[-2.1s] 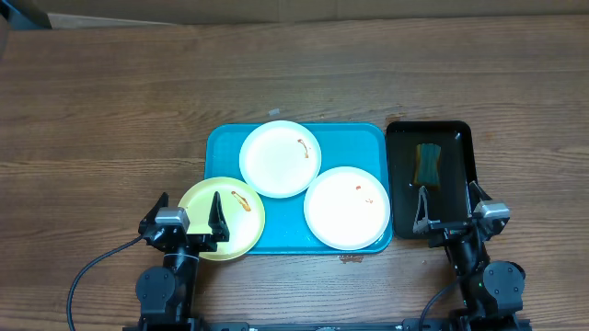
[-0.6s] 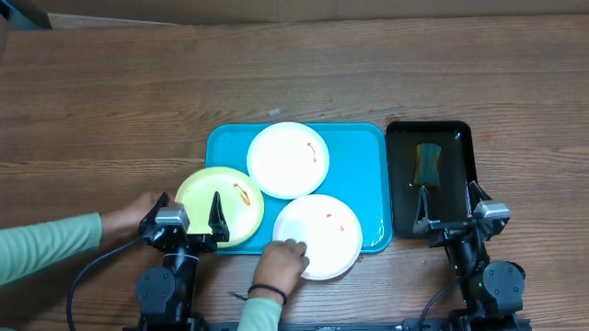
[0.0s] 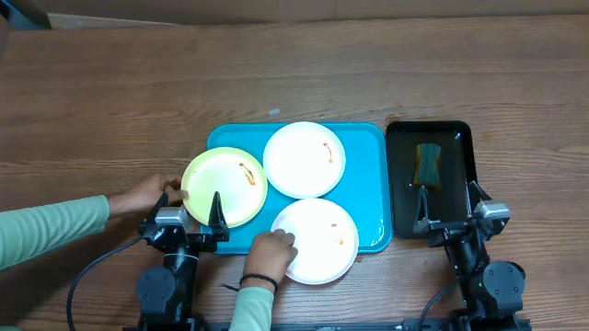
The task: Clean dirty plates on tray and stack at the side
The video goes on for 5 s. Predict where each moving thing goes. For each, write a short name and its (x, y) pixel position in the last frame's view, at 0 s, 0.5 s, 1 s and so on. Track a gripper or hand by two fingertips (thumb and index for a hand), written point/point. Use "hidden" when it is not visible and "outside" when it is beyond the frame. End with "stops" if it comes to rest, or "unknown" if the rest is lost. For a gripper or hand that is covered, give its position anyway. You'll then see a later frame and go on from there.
hand on the left: (187, 194)/(181, 181) (122, 219)/(107, 213) outside outside outside outside outside outside outside outside outside
hand on the right: (264, 238)/(273, 233) (249, 239)/(261, 231) outside outside outside outside outside outside outside outside outside

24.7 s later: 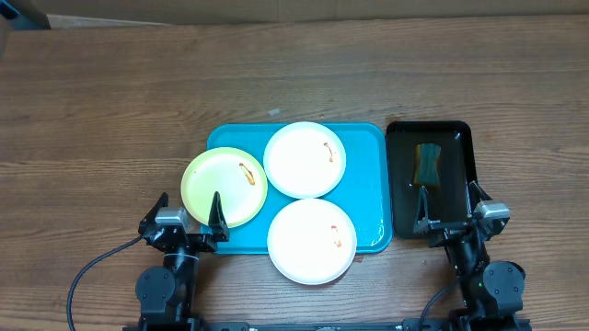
robot's left gripper: (166, 196)/(214, 195) (166, 196)/(214, 195) (166, 196)/(214, 195) (166, 196)/(214, 195) (166, 196)/(214, 195) (160, 196)/(209, 193) (172, 195)/(219, 196) (198, 146)/(243, 147) (247, 141)/(270, 138) (258, 146)/(277, 146) (262, 148)/(276, 148)
robot's right gripper: (416, 182)/(462, 178) (416, 182)/(462, 178) (416, 182)/(462, 178) (416, 182)/(463, 178) (419, 182)/(465, 181) (423, 142)/(475, 151) (412, 127)/(458, 137) (408, 134)/(452, 143) (410, 141)/(452, 149) (405, 150)/(443, 157) (405, 149)/(442, 156)

